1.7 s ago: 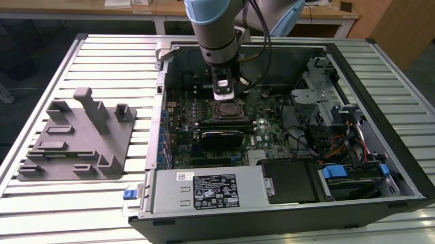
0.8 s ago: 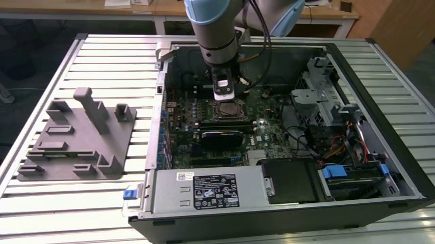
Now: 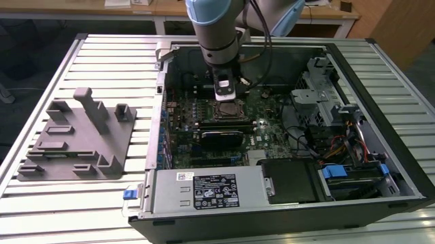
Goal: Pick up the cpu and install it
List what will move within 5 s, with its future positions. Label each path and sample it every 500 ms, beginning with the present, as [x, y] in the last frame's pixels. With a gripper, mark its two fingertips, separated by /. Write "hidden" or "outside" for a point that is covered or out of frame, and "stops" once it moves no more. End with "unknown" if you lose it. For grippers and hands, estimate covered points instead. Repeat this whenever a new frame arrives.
gripper: [231, 98]/[231, 98] [233, 98]/[233, 98] [234, 98]/[234, 98] [235, 97]/[235, 97] [235, 95]/[235, 94] [236, 91]/[236, 91] [236, 87]/[236, 87] [237, 86]/[236, 86] [237, 88]/[237, 88] [237, 92]/[237, 92] [236, 97]/[236, 97]

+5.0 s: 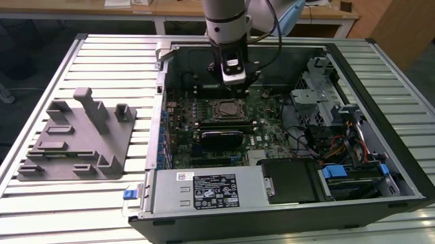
gripper: [236, 97]/[236, 97] [232, 99]/[231, 99] [228, 100]/[227, 100] [227, 100]/[227, 100] [229, 100]/[229, 100] stops

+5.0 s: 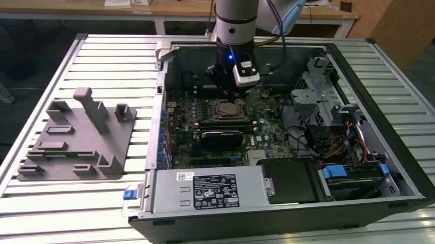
gripper: [231, 101]/[231, 101] [231, 99]/[231, 99] [231, 99]/[231, 99] [231, 99]/[231, 99] [232, 101]/[231, 101] [232, 103]/[232, 103] [232, 105]/[232, 105] [233, 108]/[232, 108] stops

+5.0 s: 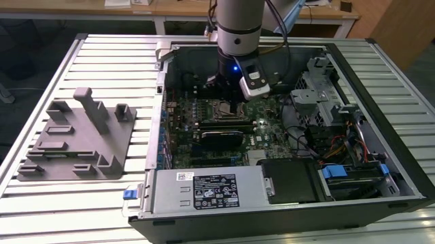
gripper: [233, 111]/[233, 111] [232, 111]/[232, 111] [232, 111]/[232, 111] [230, 112]/[229, 112] [228, 113]/[227, 113] [225, 114]/[225, 114] [224, 116]/[224, 116] [224, 116]/[224, 116] [224, 117]/[223, 117] [222, 119]/[221, 119] [219, 119]/[219, 119]

